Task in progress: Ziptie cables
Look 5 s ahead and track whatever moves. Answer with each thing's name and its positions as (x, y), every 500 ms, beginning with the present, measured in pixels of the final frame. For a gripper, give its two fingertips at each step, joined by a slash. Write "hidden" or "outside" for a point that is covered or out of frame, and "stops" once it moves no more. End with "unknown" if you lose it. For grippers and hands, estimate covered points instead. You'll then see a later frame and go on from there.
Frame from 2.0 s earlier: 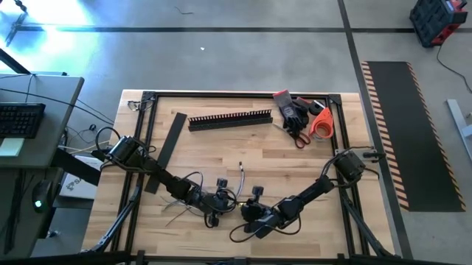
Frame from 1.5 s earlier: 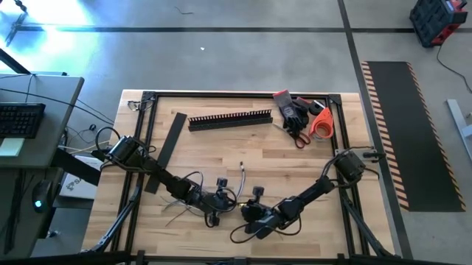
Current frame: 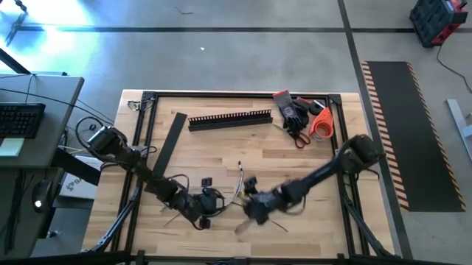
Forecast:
grey cable bundle: (209, 197) (209, 199) (211, 197) (215, 198) (217, 199) stops
black zip tie: (261, 214) (260, 213) (251, 219) (247, 228) (249, 229) (253, 228) stops
black slotted cable duct: (230, 120) (230, 120) (230, 120) (230, 120) (230, 120) (230, 120) (230, 120) (230, 120) (230, 120) (231, 126) (232, 141)
robot's left gripper: (225, 199)/(225, 208) (222, 203)/(222, 210) (228, 193)/(230, 203) (234, 191)/(235, 201) (232, 195)/(232, 198) (229, 199)/(229, 199) (229, 203)/(229, 203) (215, 197)/(214, 205) (213, 133)/(214, 142) (210, 125)/(211, 132) (210, 135)/(210, 135)
robot's right gripper: (242, 204)/(239, 194) (241, 188)/(237, 181) (248, 186)/(248, 186) (253, 195)/(253, 195) (258, 200)/(258, 200) (266, 205)/(265, 195) (266, 199)/(264, 189) (273, 197)/(271, 187) (262, 191)/(263, 181) (263, 202)/(263, 191) (264, 206)/(264, 195)

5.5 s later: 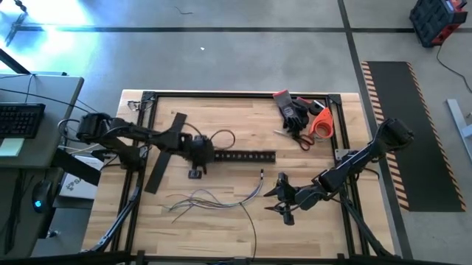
grey cable bundle: (218, 200) (219, 201) (220, 202) (221, 203) (222, 205) (222, 207) (222, 209) (223, 211) (222, 212) stops
black zip tie: (253, 229) (252, 230) (250, 231) (245, 234) (242, 235) (239, 235) (237, 237) (236, 238) (233, 239) (213, 242) (209, 243)
robot's left gripper: (208, 161)/(208, 161) (209, 157)/(209, 162) (217, 171)/(216, 178) (223, 196)/(222, 204) (237, 200)/(236, 212) (229, 199)/(229, 202) (224, 207)/(224, 207) (222, 213)/(222, 213) (220, 214)/(220, 214) (215, 213)/(215, 213) (215, 213)/(215, 213)
robot's right gripper: (265, 207)/(264, 197) (263, 200)/(261, 189) (261, 196)/(258, 187) (259, 201)/(259, 200) (259, 202)/(259, 202) (260, 213)/(260, 212) (272, 218)/(269, 206) (265, 206)/(263, 195) (267, 206)/(266, 202) (264, 212)/(263, 206) (260, 216)/(258, 208)

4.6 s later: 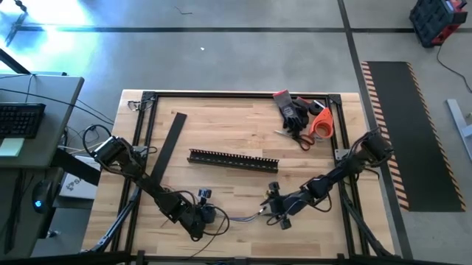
grey cable bundle: (220, 214) (220, 215) (225, 212) (230, 209) (234, 208) (240, 211) (243, 208) (245, 210) (245, 212) (243, 212) (240, 208)
black zip tie: (209, 243) (209, 243) (207, 240) (206, 237) (217, 235) (223, 236) (227, 235) (226, 236) (224, 237) (225, 238) (229, 238)
robot's left gripper: (215, 214)/(215, 214) (215, 213)/(215, 213) (220, 206)/(219, 212) (231, 204)/(231, 213) (217, 189)/(218, 194) (212, 192)/(212, 192) (208, 195)/(208, 195) (213, 198)/(212, 206) (245, 203)/(244, 214) (247, 209)/(246, 220) (250, 203)/(249, 214)
robot's right gripper: (263, 214)/(260, 206) (260, 215)/(259, 211) (265, 212)/(265, 212) (262, 211)/(262, 211) (270, 221)/(270, 221) (281, 227)/(281, 226) (284, 221)/(285, 220) (285, 221)/(285, 221) (281, 225)/(281, 225) (277, 217)/(277, 217) (270, 214)/(270, 214)

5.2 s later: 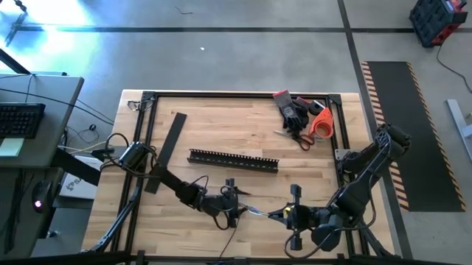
grey cable bundle: (238, 206) (239, 198) (240, 191) (237, 177) (230, 162) (230, 161) (234, 161) (239, 162) stops
black zip tie: (231, 238) (233, 230) (236, 223) (232, 209) (223, 193) (223, 189) (234, 188) (246, 188) stops
robot's left gripper: (251, 196)/(251, 208) (233, 187)/(233, 187) (216, 184)/(216, 184) (200, 161)/(200, 161) (185, 152)/(185, 152) (181, 151)/(182, 153) (185, 151)/(187, 158) (197, 161)/(199, 168) (202, 175)/(205, 182) (201, 179)/(204, 187) (200, 181)/(203, 189)
robot's right gripper: (269, 215)/(269, 214) (277, 225)/(277, 225) (288, 213)/(288, 213) (275, 186)/(275, 186) (266, 163)/(266, 163) (268, 160)/(268, 159) (279, 165)/(279, 165) (286, 164)/(286, 164) (288, 163)/(288, 162) (291, 169)/(291, 164) (278, 177)/(279, 171)

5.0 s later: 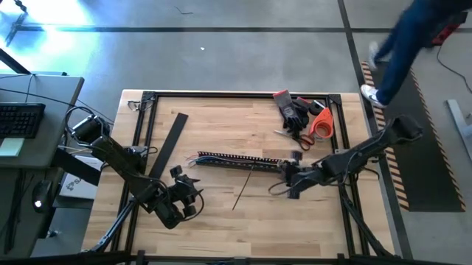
grey cable bundle: (241, 162) (242, 167) (243, 172) (244, 175) stops
black zip tie: (244, 185) (244, 191) (243, 197) stops
black slotted cable duct: (241, 162) (242, 167) (242, 172) (243, 174) (243, 174) (243, 174) (243, 174) (243, 174) (243, 174) (245, 174) (247, 175)
robot's left gripper: (200, 181)/(203, 189) (202, 177)/(205, 184) (194, 165)/(197, 170) (194, 161)/(195, 162) (194, 155)/(194, 155) (193, 154)/(193, 155) (197, 173)/(198, 174) (198, 159)/(198, 160) (196, 151)/(197, 151) (195, 143)/(195, 143) (193, 145)/(194, 146)
robot's right gripper: (278, 177)/(279, 171) (266, 175)/(267, 166) (269, 192)/(269, 188) stops

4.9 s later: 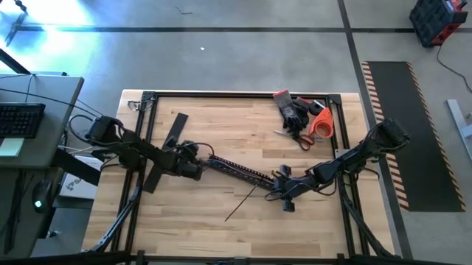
grey cable bundle: (246, 175) (246, 176) (246, 177) (246, 177) (246, 177) (246, 177) (245, 180) (244, 183) (243, 186) stops
black zip tie: (243, 200) (242, 201) (240, 201) (239, 202) (239, 202) (239, 202) (243, 204) (249, 207) (255, 210) stops
black slotted cable duct: (247, 174) (245, 175) (244, 175) (243, 175) (243, 175) (243, 175) (242, 178) (242, 181) (241, 184) stops
flat black duct cover: (166, 153) (167, 152) (168, 150) (173, 147) (210, 141) (227, 147) stops
robot's left gripper: (193, 144)/(194, 144) (191, 145)/(192, 146) (167, 129)/(173, 131) (182, 126)/(185, 126) (230, 131)/(231, 132) (257, 152)/(257, 152) (232, 169)/(232, 169) (229, 186)/(229, 186) (217, 172)/(217, 172) (204, 168)/(204, 168) (205, 164)/(205, 164)
robot's right gripper: (271, 194)/(270, 190) (269, 193)/(268, 189) (259, 191)/(259, 184) (259, 197)/(258, 189) (259, 198)/(258, 190) (260, 195)/(260, 188) (256, 184)/(258, 177) (252, 177)/(253, 170) (239, 171)/(240, 164) (227, 154)/(228, 141) (222, 152)/(223, 139)

